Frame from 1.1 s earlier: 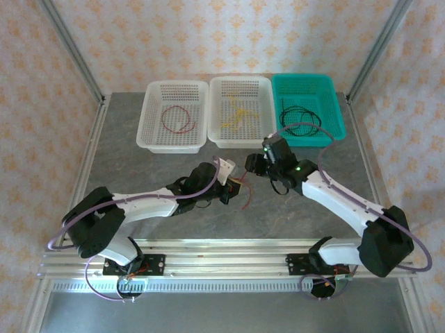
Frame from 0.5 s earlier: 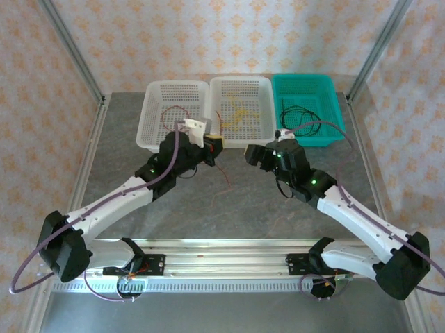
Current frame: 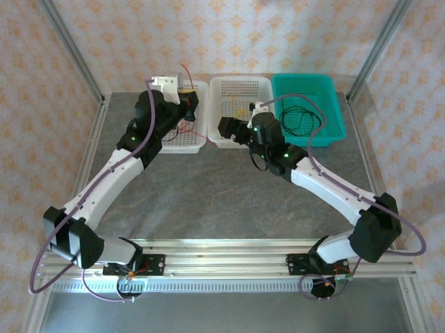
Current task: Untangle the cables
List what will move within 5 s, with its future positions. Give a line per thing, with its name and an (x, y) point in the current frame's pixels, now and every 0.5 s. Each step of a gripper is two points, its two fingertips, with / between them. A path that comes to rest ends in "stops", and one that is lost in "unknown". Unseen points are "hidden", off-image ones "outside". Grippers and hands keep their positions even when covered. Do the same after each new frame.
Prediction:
red cable: (189, 111) (184, 94) (182, 110) (182, 127) stops
robot's left gripper: (195, 91)/(195, 91) (190, 68)/(191, 68) (185, 74)/(185, 74) (180, 108)/(190, 108) (164, 115)/(187, 114) (138, 151)/(162, 145) (128, 166)/(154, 162) (124, 159)/(149, 155) (126, 157)/(152, 154) (125, 155)/(150, 150) (123, 156)/(148, 150)
robot's right gripper: (223, 121)/(243, 124) (205, 109)/(225, 112) (202, 112)/(222, 115) (209, 120)/(229, 123) (235, 117)/(260, 120) (273, 133)/(299, 141) (306, 144)/(330, 155) (305, 152)/(328, 160) (302, 151)/(326, 157) stops

